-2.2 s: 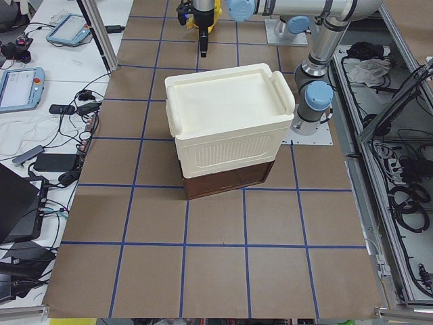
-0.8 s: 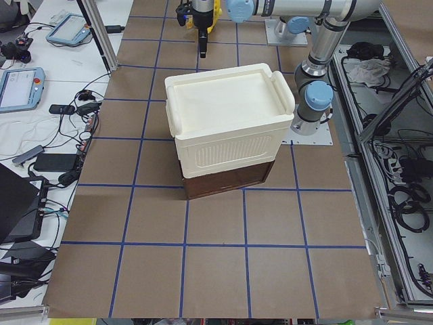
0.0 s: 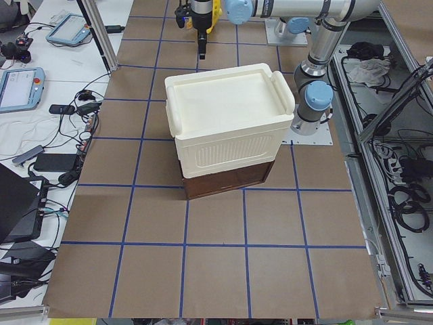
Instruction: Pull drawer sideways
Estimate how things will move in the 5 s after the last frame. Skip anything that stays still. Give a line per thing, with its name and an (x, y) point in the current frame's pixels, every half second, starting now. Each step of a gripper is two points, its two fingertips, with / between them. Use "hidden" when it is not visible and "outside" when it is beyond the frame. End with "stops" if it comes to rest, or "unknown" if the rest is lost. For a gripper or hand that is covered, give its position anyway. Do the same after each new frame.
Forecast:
robot gripper: (202, 59)/(202, 56) (203, 66)/(203, 63) (204, 74)/(204, 70) (205, 83)/(204, 79) (205, 97)/(204, 91) (204, 107)/(202, 100) (204, 116)/(202, 107) stops

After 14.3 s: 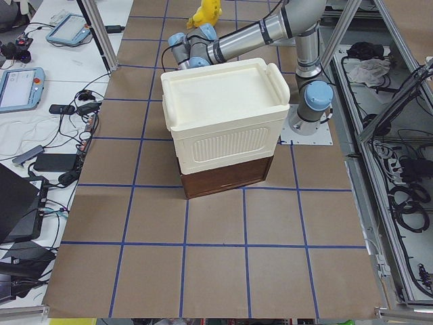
robot gripper: (202, 109)/(201, 106) (202, 108)/(202, 105) (203, 107)/(203, 105) (203, 106)/(203, 104) (203, 105)/(202, 102) (202, 103)/(202, 101) (202, 102)/(201, 99) stops

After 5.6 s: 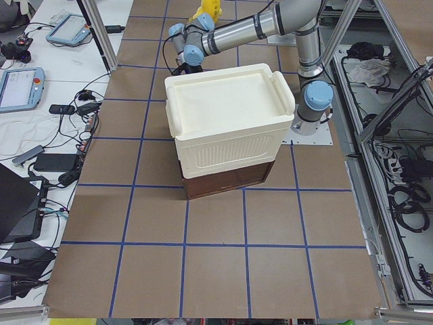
robot gripper: (202, 99)/(201, 96) (201, 99)/(200, 96) (200, 98)/(200, 95) (199, 96)/(199, 94) (199, 96)/(199, 93) (201, 96)/(200, 94) (202, 97)/(201, 94) (201, 98)/(200, 93) (201, 99)/(199, 92) (201, 97)/(199, 90) (200, 91)/(198, 84)

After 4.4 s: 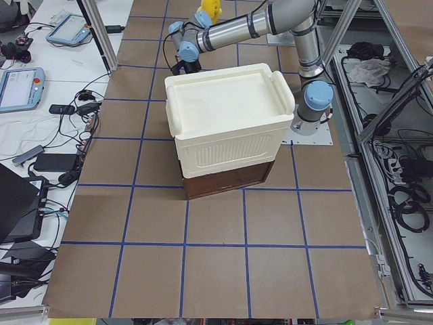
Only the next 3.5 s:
robot gripper: (201, 98)/(199, 91) (200, 92)/(198, 85) (199, 85)/(197, 79) (195, 69)/(193, 62) (193, 56)/(191, 50) (191, 46)/(191, 41) (196, 48)/(196, 43) (199, 49)/(199, 44)

